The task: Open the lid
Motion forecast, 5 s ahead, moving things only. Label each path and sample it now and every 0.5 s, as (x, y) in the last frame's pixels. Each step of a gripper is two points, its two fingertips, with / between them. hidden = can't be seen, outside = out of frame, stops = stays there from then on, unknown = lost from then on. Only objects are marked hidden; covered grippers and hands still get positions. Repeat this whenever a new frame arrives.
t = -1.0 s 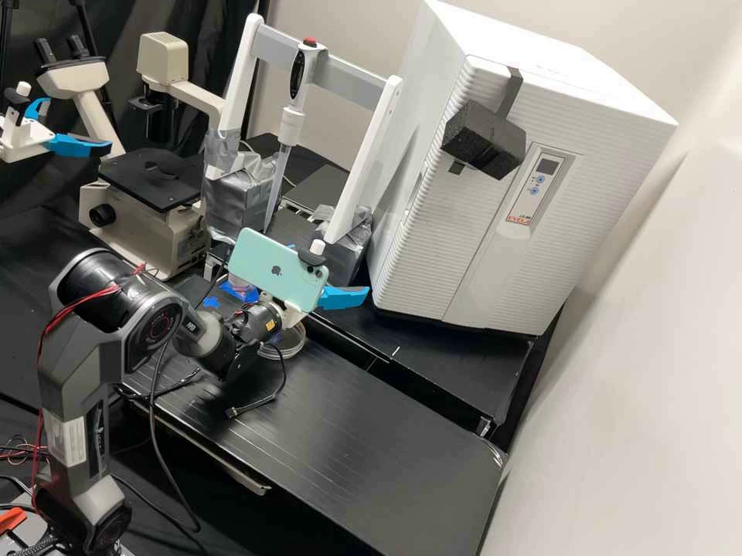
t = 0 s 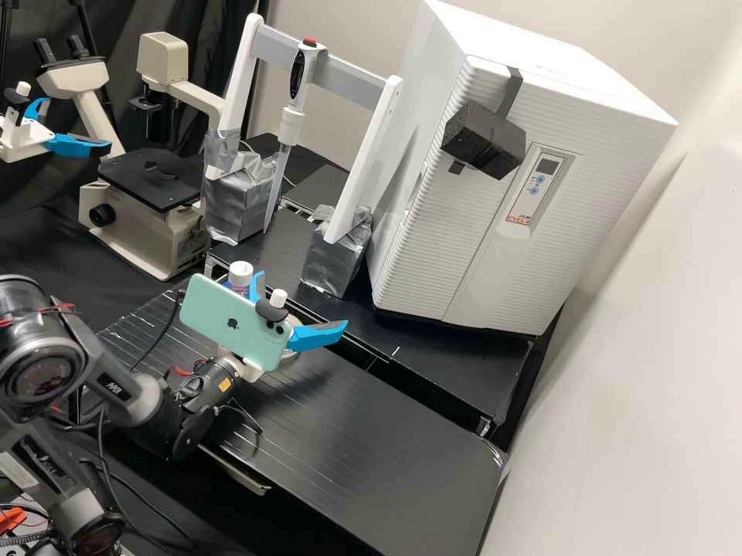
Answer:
clear petri dish lid with blue tape mark: (278, 331) (278, 331) (278, 331) (278, 331) (278, 331) (278, 331) (280, 330) (284, 325) (316, 340) (348, 363) (354, 375)
robot's right gripper: (354, 329)/(296, 290) (346, 343)/(287, 305) (333, 338)/(274, 304) (335, 343)/(275, 310) (325, 336)/(283, 314) (325, 337)/(283, 316) (326, 338)/(283, 316) (331, 336)/(289, 312) (364, 357)/(325, 324) (396, 388)/(359, 351) (408, 407)/(358, 354)

